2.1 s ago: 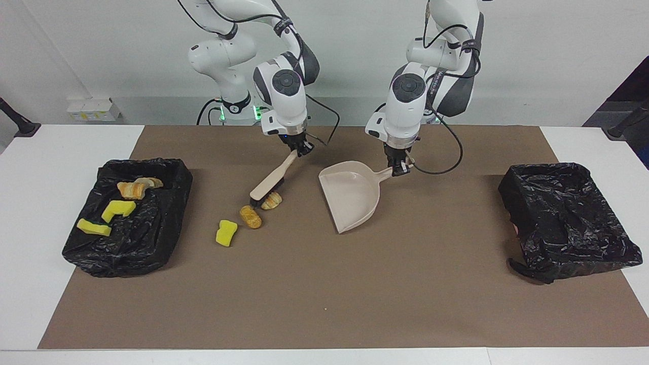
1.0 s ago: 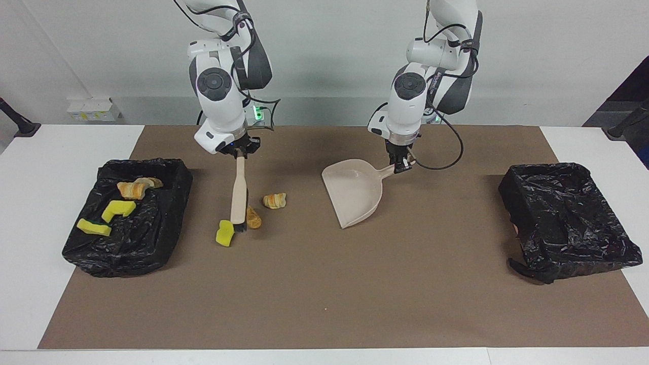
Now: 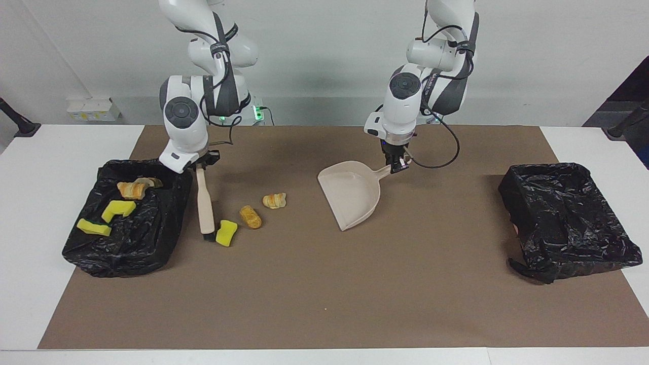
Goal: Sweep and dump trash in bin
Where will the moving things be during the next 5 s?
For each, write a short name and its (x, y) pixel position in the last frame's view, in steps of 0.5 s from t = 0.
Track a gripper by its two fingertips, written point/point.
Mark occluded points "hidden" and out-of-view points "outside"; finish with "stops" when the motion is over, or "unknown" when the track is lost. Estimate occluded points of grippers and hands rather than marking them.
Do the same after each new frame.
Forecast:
beige hand brush: (205, 203) (236, 200) (270, 192) (312, 175) (325, 161) (316, 161) (303, 170) (304, 174) (326, 167) (343, 160) (335, 146)
beige dustpan: (351, 193) (351, 193) (351, 193) (353, 194) (354, 196) (354, 196) (354, 196) (354, 196) (357, 197) (360, 201) (381, 213)
yellow and green sponge piece: (226, 233) (250, 225) (286, 217) (333, 205) (356, 200) (356, 201) (356, 201) (356, 201) (358, 202) (363, 205) (386, 216)
brown bread roll: (250, 216) (263, 213) (291, 200) (331, 185) (350, 179) (350, 179) (350, 179) (350, 179) (353, 181) (356, 184) (369, 197)
striped croissant piece: (274, 201) (274, 201) (292, 191) (308, 189) (309, 193) (306, 195) (308, 194) (314, 193) (328, 193) (340, 195) (357, 214)
robot's left gripper: (388, 166)/(393, 172) (388, 166)/(392, 172) (388, 166)/(392, 172) (388, 166)/(393, 172) (388, 166)/(393, 172) (388, 166)/(393, 172) (388, 166)/(393, 172) (388, 166)/(393, 172) (388, 166)/(394, 172) (388, 167)/(395, 172) (402, 171)/(411, 175)
robot's right gripper: (204, 169)/(212, 168) (252, 162)/(259, 161) (294, 152)/(301, 150) (318, 143)/(324, 141) (306, 128)/(313, 125) (275, 138)/(282, 137) (276, 143)/(283, 143) (304, 142)/(311, 141) (324, 134)/(330, 133) (332, 128)/(339, 126) (327, 114)/(334, 113)

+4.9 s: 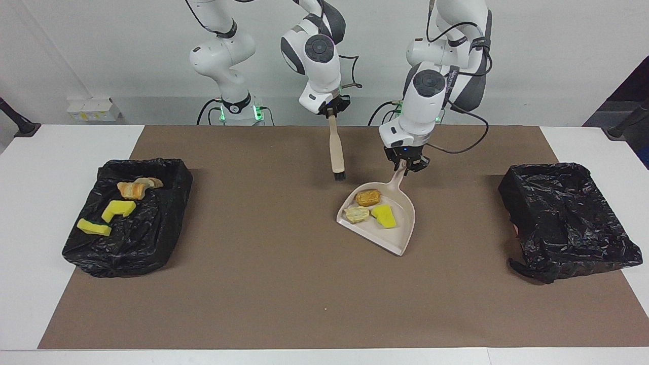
beige dustpan: (380, 213) (387, 215) (402, 214) (409, 214) (409, 214) (410, 215) (414, 216) (434, 212) (465, 204) (512, 190) (588, 176)
yellow and green sponge piece: (384, 216) (391, 217) (405, 216) (413, 216) (413, 216) (414, 217) (417, 218) (436, 213) (465, 205) (511, 192) (593, 178)
brown bread roll: (368, 197) (373, 200) (385, 201) (391, 202) (391, 202) (393, 202) (395, 203) (412, 198) (439, 189) (483, 174) (564, 159)
striped croissant piece: (356, 214) (363, 216) (378, 217) (386, 217) (386, 217) (388, 218) (390, 219) (408, 214) (435, 205) (479, 190) (555, 173)
robot's left gripper: (395, 170)/(403, 174) (419, 169)/(429, 172) (420, 170)/(429, 173) (417, 172)/(427, 175) (409, 168)/(435, 176) (411, 171)/(425, 176) (416, 174)/(424, 177) (442, 173)/(452, 176) (490, 151)/(500, 155) (557, 130)/(568, 134) (633, 131)/(647, 135)
robot's right gripper: (328, 118)/(335, 117) (324, 104)/(331, 104) (330, 113)/(336, 113) (328, 116)/(334, 116) (327, 118)/(334, 118) (326, 125)/(337, 125) (307, 132)/(324, 133) (265, 154)/(291, 161) (206, 156)/(236, 163) (157, 122)/(190, 130) (141, 111)/(177, 119)

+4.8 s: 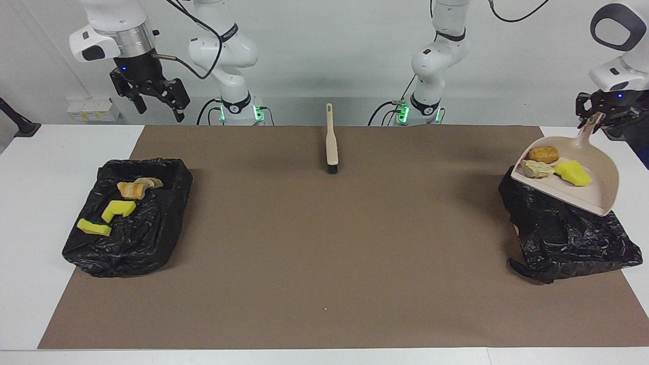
beige dustpan: (571, 171) (612, 184) (615, 185) (614, 187) (613, 190) (616, 187) (606, 179) (589, 174) (583, 173) (595, 181) (597, 182)
yellow and green sponge piece: (573, 172) (622, 186) (620, 191) (611, 195) (603, 199) (606, 195) (592, 186) (571, 179) (557, 178) (558, 190) (557, 195)
brown bread roll: (544, 154) (592, 166) (572, 177) (556, 185) (541, 193) (536, 196) stops
striped croissant piece: (537, 168) (578, 182) (559, 204) (556, 207) (554, 211) (554, 212) (554, 212) (554, 212) (556, 212) (562, 213) (562, 214)
robot's left gripper: (606, 127)/(618, 131) outside outside outside outside outside (634, 125)/(646, 131) (637, 121)/(647, 130) (642, 131)/outside outside (648, 134)/outside

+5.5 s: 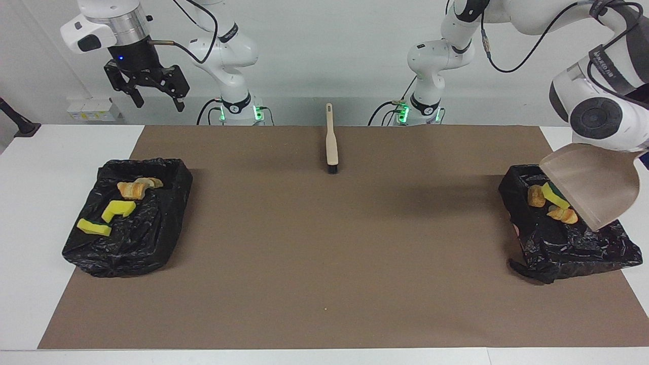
beige dustpan: (594, 181) (552, 199) (469, 213) (425, 220) (374, 232) (335, 231) (324, 232) stops
robot's left gripper: (620, 144)/(631, 152) (530, 151)/(543, 154) (443, 160)/(455, 160) (387, 178)/(397, 177) (335, 185)/(344, 185) (327, 187)/(336, 188) (317, 190)/(335, 191) (345, 195)/(375, 194) (428, 180)/(461, 181) (463, 150)/(498, 151) (482, 110)/(519, 111)

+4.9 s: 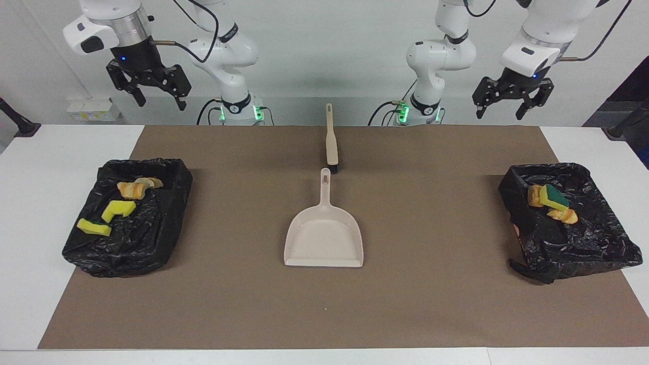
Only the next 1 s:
robot's left gripper: (481, 117)/(517, 118) (483, 103)/(520, 104) (487, 104)/(524, 105)

